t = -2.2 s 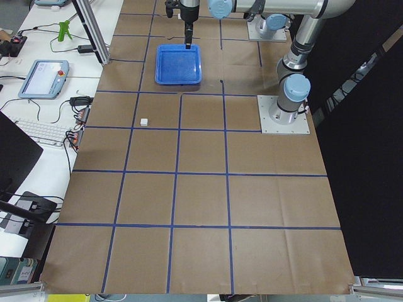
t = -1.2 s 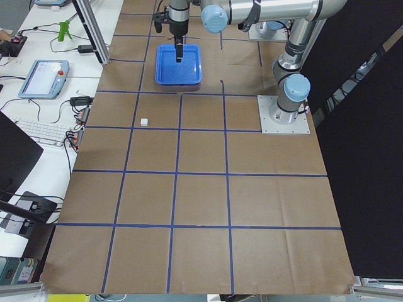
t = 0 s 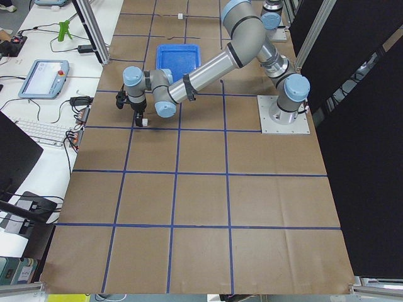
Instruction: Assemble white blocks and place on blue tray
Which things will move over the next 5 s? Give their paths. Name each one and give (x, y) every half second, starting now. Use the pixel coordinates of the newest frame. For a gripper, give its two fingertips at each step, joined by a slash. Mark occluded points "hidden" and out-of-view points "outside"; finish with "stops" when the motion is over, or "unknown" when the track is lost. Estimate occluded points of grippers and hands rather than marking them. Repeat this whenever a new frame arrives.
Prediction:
white block: (144, 122) (144, 122) (145, 108) (148, 89) (162, 64) (169, 62) (174, 63) (177, 66) stops
white block: (180, 16) (180, 16) (180, 16) (180, 16) (180, 16) hidden hidden hidden (178, 9) hidden (172, 25)
robot's left gripper: (141, 126)/(143, 112) (144, 126)/(145, 116) (142, 121)/(143, 116) (146, 90)/(147, 85) (165, 64)/(167, 60) (174, 64)/(177, 61) (169, 62)/(174, 61) (174, 66)/(179, 66) (176, 68)/(182, 68) (172, 62)/(186, 62) (182, 51)/(199, 47)
robot's right gripper: outside outside (183, 6)/(170, 6) (183, 15)/(171, 14) (186, 18)/(174, 18) (186, 19)/(175, 18) (183, 19)/(177, 19) (181, 15)/(176, 15) (179, 12)/(174, 12) (177, 15)/(173, 15) (175, 24)/(170, 24)

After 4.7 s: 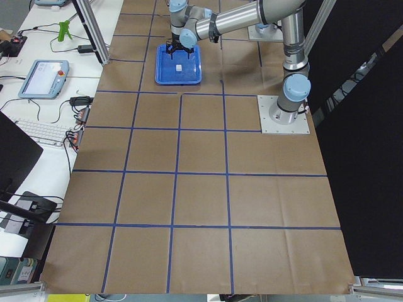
white block: hidden (172, 25) (173, 43) (175, 58) (176, 61) (177, 62) stops
robot's left gripper: (173, 59)/(188, 59) (188, 49)/(204, 43) (198, 50)/(207, 39) (197, 54)/(198, 41) (194, 53)/(194, 40) stops
robot's right gripper: (177, 17)/(172, 17) (174, 28)/(169, 28) (175, 48)/(170, 48) (177, 61)/(172, 60) (178, 64)/(173, 63) (179, 65)/(174, 64) stops

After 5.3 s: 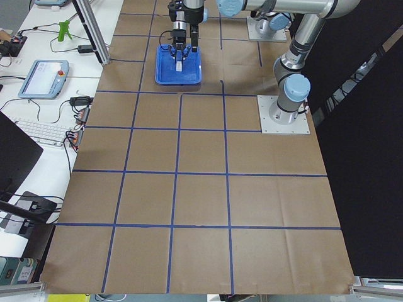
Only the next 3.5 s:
robot's right gripper: (181, 67)/(175, 66) (183, 63)/(170, 62) (178, 51)/(164, 48) (179, 26)/(167, 23) (184, 6)/outside outside outside outside

